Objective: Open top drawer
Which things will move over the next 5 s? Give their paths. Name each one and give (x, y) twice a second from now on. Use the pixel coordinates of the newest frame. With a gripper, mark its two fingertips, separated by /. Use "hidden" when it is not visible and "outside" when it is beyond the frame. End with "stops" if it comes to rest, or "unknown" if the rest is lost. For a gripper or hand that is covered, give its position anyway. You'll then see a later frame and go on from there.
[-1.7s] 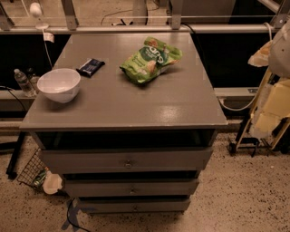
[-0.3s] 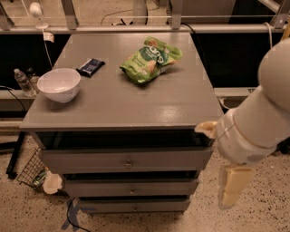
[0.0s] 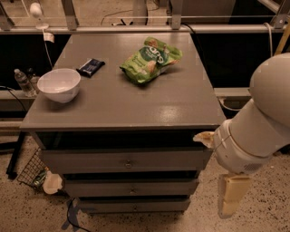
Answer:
robot gripper: (193, 139)/(224, 216) (185, 146)/(214, 220) (171, 153)/(196, 222) (159, 155)/(178, 220) (157, 148)/(170, 212) (155, 141)/(163, 204) (155, 136)/(159, 195) (155, 133)/(158, 189) (155, 135)/(157, 188) (155, 140)/(153, 178) (154, 143)/(152, 169)

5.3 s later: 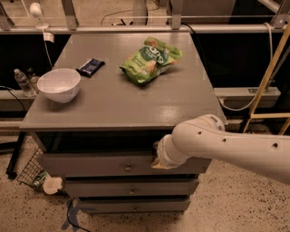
gray wooden top drawer: (126, 150) (126, 153) (126, 155) (126, 157) (126, 159) (126, 164) (126, 165) (125, 172) (125, 176) (125, 178) (125, 182)
robot gripper: (154, 145)/(152, 166) (154, 148)/(152, 170) (155, 152)/(153, 173) (155, 155)/(153, 176) (155, 158)/(153, 179) (155, 164)/(154, 187) (155, 166)/(154, 188) (157, 176)/(155, 200) (158, 180)/(156, 204) (159, 183)/(157, 207) (160, 188)/(158, 213)

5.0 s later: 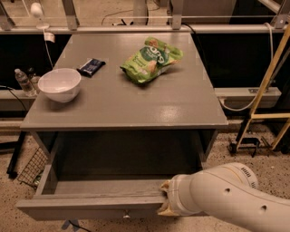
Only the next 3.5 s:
gray wooden top drawer: (125, 182) (124, 186) stops
robot gripper: (160, 188)/(158, 213) (162, 193)/(159, 219) (164, 198)/(160, 226) (164, 198)/(160, 226) (165, 194)/(161, 224) (167, 184)/(164, 225) (170, 165)/(171, 230) (188, 149)/(185, 220)

